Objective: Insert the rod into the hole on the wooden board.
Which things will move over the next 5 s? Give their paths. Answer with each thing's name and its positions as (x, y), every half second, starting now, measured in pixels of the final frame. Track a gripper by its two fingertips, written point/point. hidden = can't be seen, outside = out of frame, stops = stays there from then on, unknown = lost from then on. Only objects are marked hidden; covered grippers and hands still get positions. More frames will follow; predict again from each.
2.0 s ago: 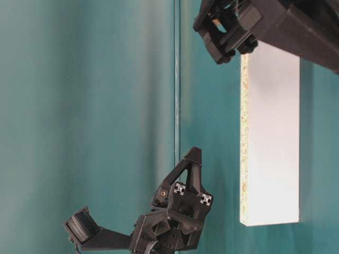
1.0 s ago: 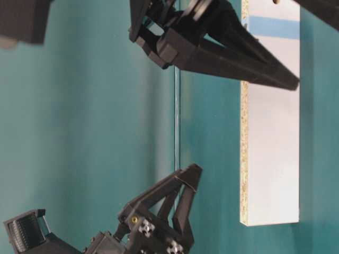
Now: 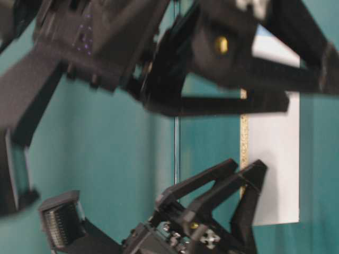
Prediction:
left gripper: (264, 163)/(234, 161) (282, 163)/(244, 162) (299, 163)/(253, 162) (300, 163)/(253, 162) (300, 163)/(253, 162) (302, 164)/(253, 163) (305, 166)/(253, 164) (309, 168)/(254, 166) (310, 168)/(255, 166) (313, 169)/(256, 166) (315, 169)/(256, 167)
right gripper: (288, 104)/(338, 87) (313, 127)/(338, 134) (338, 150)/(338, 181) (338, 174)/(338, 206) (338, 188)/(338, 209) (338, 197)/(338, 212) (338, 206)/(338, 214) (338, 208)/(338, 215) (338, 206)/(338, 213) (338, 214)/(338, 222) (306, 214)/(313, 221)

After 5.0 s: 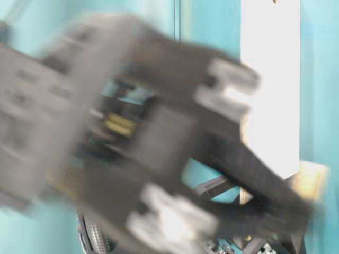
small wooden dowel rod: (306, 190) (206, 152) (172, 93) (172, 76) (176, 70) (186, 56) (184, 41) (189, 31) (219, 40) (234, 38) (237, 35)
left gripper: (315, 169)/(256, 167) (312, 169)/(256, 167) (303, 168)/(255, 168) (305, 170)/(259, 169) (294, 168)/(263, 168) (292, 170)/(276, 170) (293, 170)/(277, 170) (294, 170)/(278, 170) (295, 171)/(279, 171) (297, 172)/(281, 172) (299, 172)/(283, 172)
right gripper: (305, 214)/(313, 221) (201, 178)/(197, 186) (167, 108)/(161, 115) (167, 88)/(160, 94) (170, 82)/(162, 87) (180, 67)/(171, 73) (177, 50)/(169, 55) (182, 38)/(174, 43) (212, 47)/(203, 52) (227, 47)/(217, 52) (230, 44)/(220, 49)

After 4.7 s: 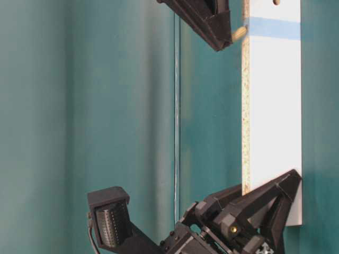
small wooden dowel rod: (236, 35) (238, 35) (239, 34) (239, 33) (238, 27) (240, 28) (245, 28) stops
left gripper: (298, 172)/(282, 172) (299, 172)/(283, 172) (301, 173)/(285, 173) (302, 173)/(286, 173) (302, 173)/(286, 173) (302, 174)/(286, 174) (302, 174)/(287, 174) (302, 174)/(287, 174) (303, 174)/(287, 174) (303, 174)/(287, 174) (314, 181)/(277, 180)
right gripper: (229, 44)/(219, 50) (231, 44)/(221, 49) (232, 43)/(223, 48) (232, 41)/(223, 46) (231, 28)/(222, 34) (235, 29)/(225, 34) (243, 30)/(233, 35) (246, 30)/(236, 36) (243, 26)/(254, 24) (219, 30)/(239, 20) (202, 32)/(218, 20)

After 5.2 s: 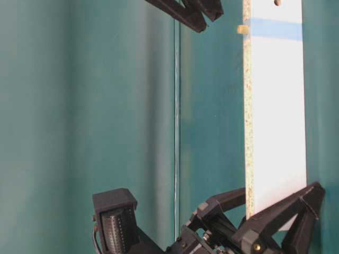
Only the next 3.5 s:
left gripper: (321, 185)/(270, 184) (298, 194)/(259, 188) (272, 210)/(242, 200) (241, 235)/(222, 227) (217, 253)/(207, 249) (214, 253)/(205, 250) (210, 253)/(204, 249) (210, 253)/(205, 251)

